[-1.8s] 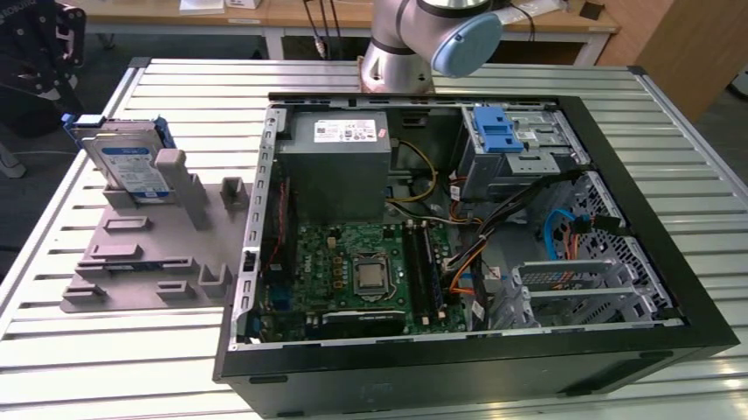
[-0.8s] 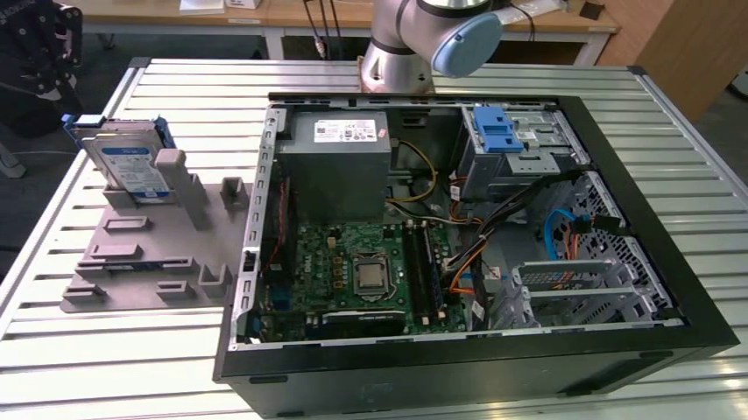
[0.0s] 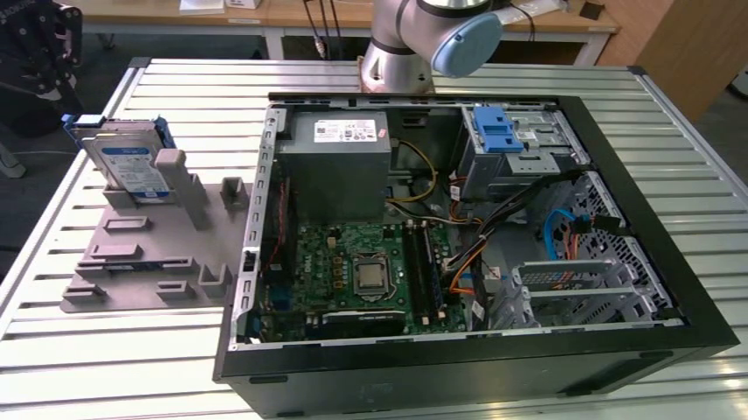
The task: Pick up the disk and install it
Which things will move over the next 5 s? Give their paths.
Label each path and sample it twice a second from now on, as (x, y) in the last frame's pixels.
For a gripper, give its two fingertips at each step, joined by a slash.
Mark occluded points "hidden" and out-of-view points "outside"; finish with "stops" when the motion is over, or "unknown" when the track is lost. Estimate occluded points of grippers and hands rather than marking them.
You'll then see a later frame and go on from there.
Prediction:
gripper: (78, 116)/(78, 116) (78, 116)/(77, 116) (78, 116)/(77, 117) (77, 117)/(77, 117) (77, 117)/(77, 117) (78, 117)/(77, 118) (78, 117)/(78, 118) (79, 118)/(79, 119) (86, 113)/(80, 124) (91, 104)/(80, 125) (91, 104)/(77, 130)

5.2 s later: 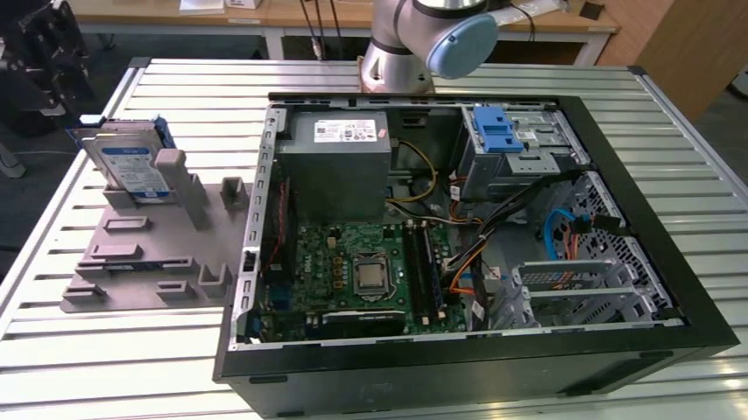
gripper: (93, 106)/(79, 132) (97, 110)/(84, 136) (101, 111)/(87, 136) (102, 115)/(87, 141) (105, 120)/(91, 146) (108, 125)/(94, 150) (110, 129)/(96, 155) (112, 134)/(98, 159) (111, 138)/(101, 157) stops

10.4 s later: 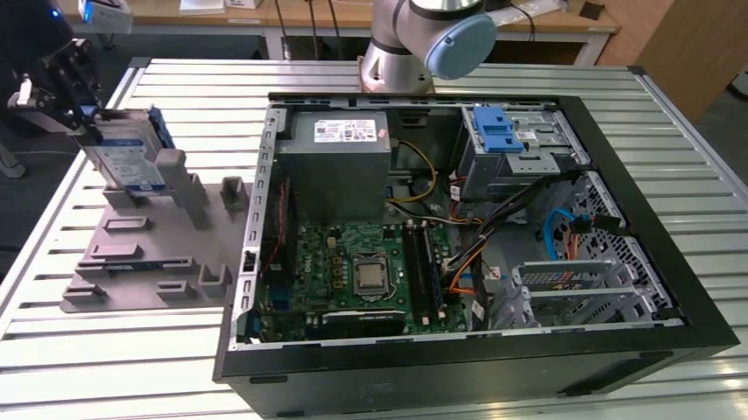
gripper: (105, 134)/(98, 148) (104, 132)/(96, 146) (103, 130)/(95, 144) (102, 129)/(94, 143) (101, 127)/(93, 141) (101, 127)/(93, 141) (100, 125)/(92, 139) stops

